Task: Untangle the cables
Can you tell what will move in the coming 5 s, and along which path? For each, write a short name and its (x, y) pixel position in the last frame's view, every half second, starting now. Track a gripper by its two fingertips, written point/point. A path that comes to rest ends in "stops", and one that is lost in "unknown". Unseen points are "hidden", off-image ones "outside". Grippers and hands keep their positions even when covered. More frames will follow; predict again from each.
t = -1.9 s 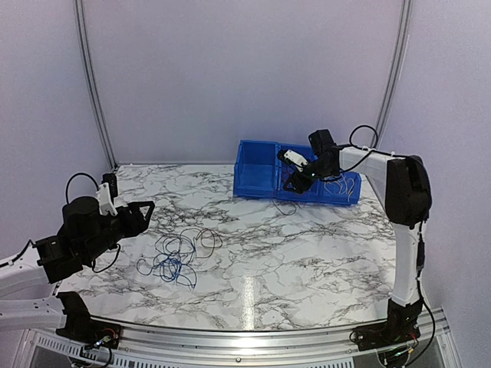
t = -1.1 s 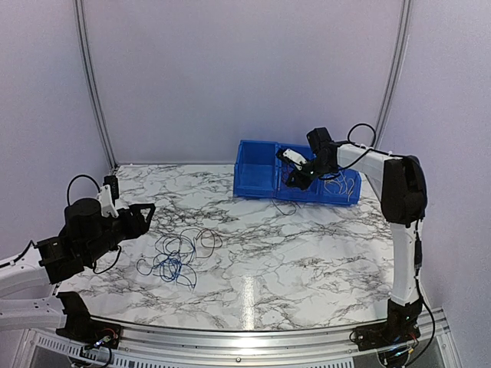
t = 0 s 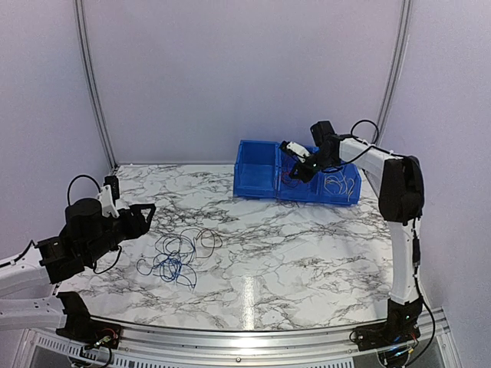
red cable: (290, 183) (295, 164) (293, 174) stops
red cable: (203, 241) (203, 241) (203, 241) (203, 241) (203, 241) (203, 241) (198, 230) (201, 208) (221, 201) (233, 225) (243, 230)
robot's left gripper: (139, 211)/(154, 207) (140, 212)/(154, 207) (142, 215)/(157, 211) (181, 224)/(195, 225) (185, 223)/(199, 229) (171, 231)/(185, 235) (182, 229)/(183, 229) (187, 173)/(187, 173) (200, 160)/(200, 160) (218, 188)/(218, 188) (217, 223)/(219, 225)
robot's right gripper: (292, 177)/(292, 177) (306, 142)/(307, 142) (302, 163)/(309, 160) (291, 191)/(295, 186) (290, 192)/(293, 186) (290, 193)/(292, 186) (289, 193)/(292, 187) (276, 186)/(279, 176) (243, 160)/(246, 138) (230, 195)/(230, 189) (235, 197)/(235, 197)

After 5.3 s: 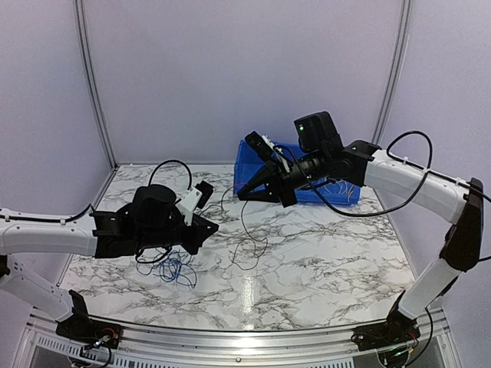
red cable: (242, 227) (261, 210) (262, 216) (262, 214) (262, 205) (262, 203) (262, 203) (263, 195) (267, 181) (271, 175) (288, 135)
robot's left gripper: (217, 228)/(217, 228) (195, 254)/(195, 254) (208, 247)/(220, 254) (248, 247)/(257, 252) (252, 256)/(253, 257) (239, 255)/(253, 261) (252, 235)/(262, 238) (259, 246)/(259, 246) (259, 252)/(259, 252) (255, 253)/(262, 255) (244, 257)/(256, 263)
robot's right gripper: (239, 196)/(239, 196) (263, 169)/(263, 169) (260, 179)/(260, 179) (260, 179)/(260, 179) (263, 156)/(263, 156) (263, 154)/(263, 154) (263, 163)/(263, 163) (268, 134)/(268, 134) (276, 110)/(276, 110) (280, 101)/(280, 101) (291, 94)/(291, 94)

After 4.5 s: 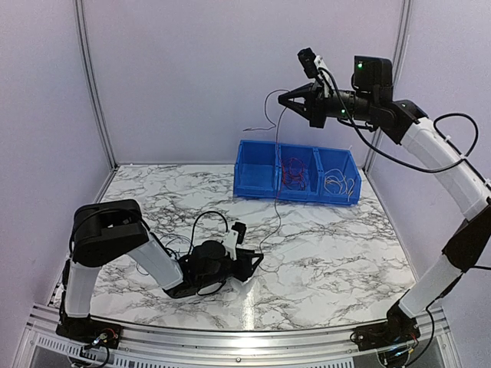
red cable: (271, 175) (289, 134) (296, 124) (296, 159) (295, 172) stops
blue cable: (163, 265) (163, 265) (163, 265) (163, 265) (163, 265) (163, 265) (163, 265) (163, 265) (156, 219) (177, 202) (188, 224)
blue cable: (176, 271) (176, 271) (176, 271) (176, 271) (176, 271) (176, 272) (176, 272) (176, 272) (174, 268) (169, 275) (170, 284)
robot's left gripper: (253, 253)/(262, 257) (244, 258)/(256, 264) (248, 259)/(260, 264) (249, 259)/(260, 264) (247, 250)/(259, 256) (209, 224)/(225, 226) (134, 253)/(146, 250) (136, 267)/(140, 265) (136, 205)/(136, 205) (126, 109)/(127, 109) (180, 183)/(181, 183)
robot's right gripper: (280, 100)/(280, 100) (292, 92)/(292, 92) (306, 69)/(306, 69) (303, 137)/(303, 137) (303, 155)/(312, 150) (309, 180)/(315, 174) (306, 184)/(310, 177) (306, 185)/(310, 178) (305, 184)/(308, 178) (286, 175)/(289, 165) (259, 187)/(259, 169)

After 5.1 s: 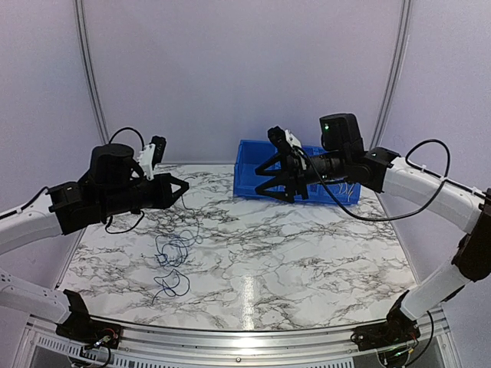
blue cable: (187, 228) (237, 274) (254, 267) (232, 271) (246, 270) (252, 268) (258, 267) (266, 247) (282, 215) (274, 200) (263, 228)
robot's left gripper: (188, 187)/(188, 187) (234, 221)/(234, 221) (241, 218)/(241, 218) (241, 218)/(245, 220) (239, 252)/(249, 261) (234, 267)/(243, 272) (248, 277)/(256, 282) (258, 273)/(266, 276) (268, 258)/(277, 261) (241, 253)/(253, 257) (229, 251)/(229, 252)
robot's right gripper: (256, 191)/(256, 173) (249, 213)/(247, 191) (248, 225)/(245, 213) (246, 219)/(246, 219) (253, 212)/(253, 212) (264, 221)/(264, 221) (265, 223)/(265, 223) (268, 170)/(268, 170) (304, 101)/(304, 101) (317, 92)/(317, 92) (313, 174)/(313, 174)

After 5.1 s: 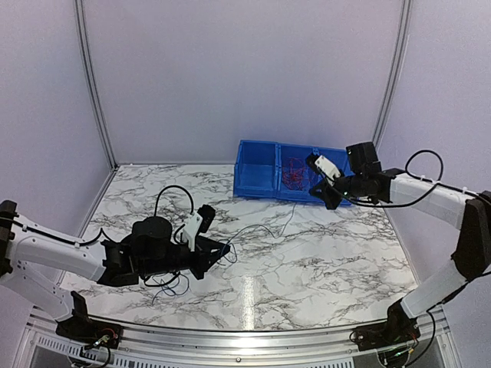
blue cable: (261, 234) (253, 241) (243, 259) (243, 258) (245, 265) (245, 262) (242, 261) (247, 249) (255, 223) (260, 193) (307, 132)
robot's left gripper: (228, 249)/(229, 249) (233, 251)/(234, 252) (248, 253)/(248, 253) (249, 252)/(249, 252) (246, 248)/(251, 253) (252, 250)/(252, 250) (250, 250)/(250, 250) (245, 248)/(252, 253) (239, 252)/(247, 257) (233, 252)/(242, 257) (227, 257)/(237, 263)
robot's right gripper: (311, 191)/(311, 191) (279, 215)/(282, 197) (251, 241)/(248, 224) (249, 250)/(245, 238) (245, 246)/(245, 246) (247, 249)/(246, 243) (247, 248)/(245, 242) (245, 238)/(245, 238) (271, 178)/(271, 178) (297, 119)/(297, 119) (313, 94)/(313, 94)

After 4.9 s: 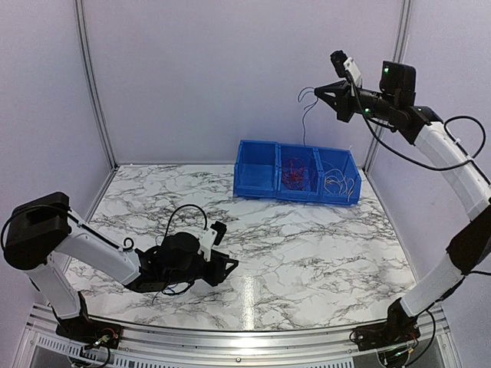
blue cable: (311, 134) (279, 115) (263, 148) (261, 159) (259, 170) (259, 176) stops
blue cable: (171, 251) hidden hidden hidden hidden (177, 249) (192, 244) (207, 238) (221, 234) (233, 225) (248, 192)
robot's left gripper: (228, 258)/(237, 263) (226, 257)/(235, 262) (223, 253)/(233, 258) (203, 237)/(214, 240) (139, 243)/(152, 238) (144, 250)/(154, 248) (165, 236)/(165, 236) (199, 201)/(199, 201) (213, 201)/(213, 201) (224, 213)/(228, 215) (225, 227)/(226, 227)
robot's right gripper: (315, 92)/(315, 92) (299, 74)/(299, 74) (277, 103)/(277, 103) (263, 144)/(270, 138) (294, 165)/(301, 156) (297, 191)/(301, 181) (298, 191)/(302, 182) (259, 196)/(261, 181) (232, 217)/(232, 202) (232, 216)/(232, 216) (257, 162)/(257, 161)

